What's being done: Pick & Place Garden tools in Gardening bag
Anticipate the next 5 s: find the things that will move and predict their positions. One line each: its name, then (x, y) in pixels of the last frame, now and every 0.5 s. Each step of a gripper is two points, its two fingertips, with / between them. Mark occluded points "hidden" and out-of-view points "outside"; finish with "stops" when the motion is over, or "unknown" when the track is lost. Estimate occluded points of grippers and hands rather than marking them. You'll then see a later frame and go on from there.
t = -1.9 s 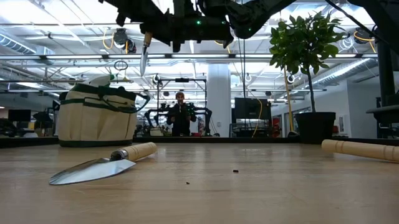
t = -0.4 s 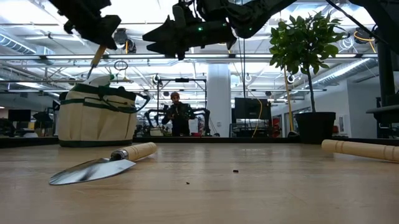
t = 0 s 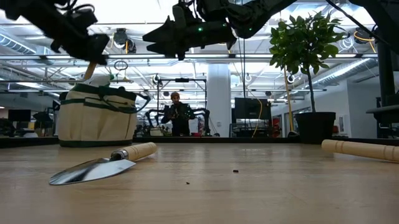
narrow trowel with wooden handle: (89, 73) (86, 91) hidden hidden hidden hidden hidden hidden hidden hidden hidden
hand rake with wooden handle: (374, 151) (374, 151) (374, 151) (374, 151) (374, 151) (374, 151) (374, 151) (374, 151) (346, 130) (300, 95) (232, 30)
robot's left gripper: (104, 62)/(107, 63) (102, 80)/(105, 80) (105, 56)/(118, 55) (119, 25)/(126, 13) (125, 25)/(131, 10) (126, 24)/(131, 10) (126, 23)/(130, 10) (126, 22)/(130, 10) (126, 22)/(130, 10) (126, 22)/(130, 10) (130, 12)/outside
robot's right gripper: (143, 37)/(147, 47) (144, 43)/(148, 53) (146, 40)/(150, 50) (204, 49)/(197, 55) (290, 47)/(280, 64) (358, 93)/(349, 102) (392, 127)/(382, 133) (378, 138)/(372, 139) outside (375, 166)/(373, 165) (216, 18)/(217, 25)

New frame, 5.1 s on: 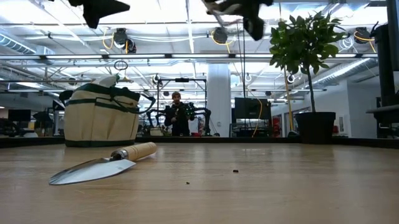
hand rake with wooden handle: (213, 9) (194, 10) (190, 10) (190, 10) (190, 10) (181, 11) (144, 26) (111, 46) (101, 61) (100, 72) (104, 78)
robot's left gripper: (131, 7)/outside outside outside outside outside outside (150, 11)/(152, 9) (123, 31)/(126, 31) (107, 51)/(111, 51) (104, 68)/(108, 68) (113, 69)/(117, 69)
robot's right gripper: (204, 6)/(205, 12) outside outside/(184, 3) outside/(184, 2) outside/(184, 2) outside/(185, 7) (185, 8)/(189, 27) (185, 12)/(189, 29) stops

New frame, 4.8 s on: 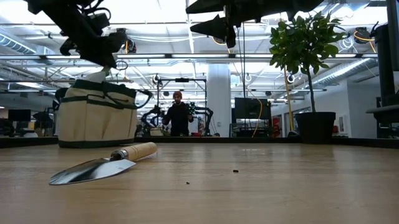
hand rake with wooden handle: (103, 76) (105, 82) (107, 83) (107, 82) stops
wide trowel with wooden handle: (107, 163) (107, 163) (107, 163) (107, 163) (107, 163) (107, 163) (107, 163) (107, 163) (107, 163) (101, 162) (95, 156)
canvas gardening bag with green trim: (98, 115) (97, 115) (88, 114) (84, 114) stops
robot's left gripper: (112, 68)/(115, 67) (116, 80)/(120, 80) (122, 97)/(125, 97) (123, 93)/(131, 93) (118, 66)/(129, 63) (118, 24)/(121, 8) outside stops
robot's right gripper: (185, 13)/(190, 29) (185, 12)/(190, 29) (185, 12)/(189, 28) (185, 12)/(189, 28) (185, 12)/(189, 28) outside/(183, 19) (177, 45)/(168, 59) (154, 93)/(140, 93) (149, 145)/(135, 139) (152, 160)/(142, 155) (153, 162)/(149, 161)

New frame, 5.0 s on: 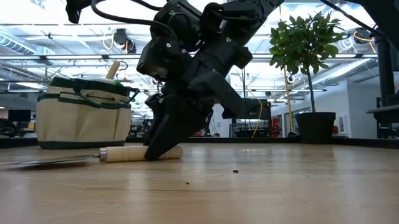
wide trowel with wooden handle: (95, 156) (113, 113) (132, 44) (132, 31) (133, 18) (133, 5) (127, 2) (119, 3) (111, 11) (105, 23) (99, 35)
robot's left gripper: outside outside (127, 1)/outside outside outside (153, 7)/outside (162, 12)/outside outside (157, 15)/(158, 8) (130, 12)/(132, 9) (121, 37)/(123, 36)
robot's right gripper: (153, 162)/(149, 161) (152, 118)/(150, 117) (161, 53)/(159, 50) (172, 22)/(169, 17) (168, 3)/outside (169, 2)/outside outside outside (183, 8)/outside (186, 1)/outside (186, 3)/outside

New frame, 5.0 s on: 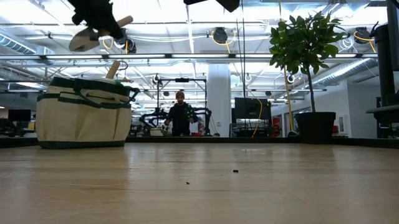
wide trowel with wooden handle: (99, 35) (93, 56) (88, 76) (85, 87) hidden hidden hidden hidden hidden hidden hidden
robot's left gripper: (121, 37)/(123, 36) (115, 53)/(117, 52) (108, 79)/(110, 78) (100, 95)/(103, 94) (98, 98)/(104, 96) (111, 58)/(117, 50) (106, 13)/outside outside (76, 2)/outside (83, 8)/outside (96, 32)/(85, 16)
robot's right gripper: (186, 3)/outside (186, 3)/outside (185, 3)/outside (185, 6)/outside (182, 6)/outside (187, 8)/outside outside outside outside/(289, 1) outside (326, 8)/(318, 22)

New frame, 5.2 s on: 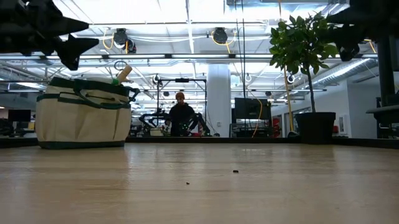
robot's left gripper: (99, 42)/(89, 27) (98, 46)/(85, 31) (98, 47)/(85, 33) (103, 64)/(97, 51) (103, 65)/(97, 49) (103, 65)/(97, 49) (103, 65)/(97, 49) (96, 41)/(82, 21) (69, 39)/(39, 16) stops
robot's right gripper: (324, 21)/(316, 34) (310, 48)/(307, 57) (314, 58)/(309, 70) (315, 63)/(309, 73) (314, 59)/(308, 69) stops

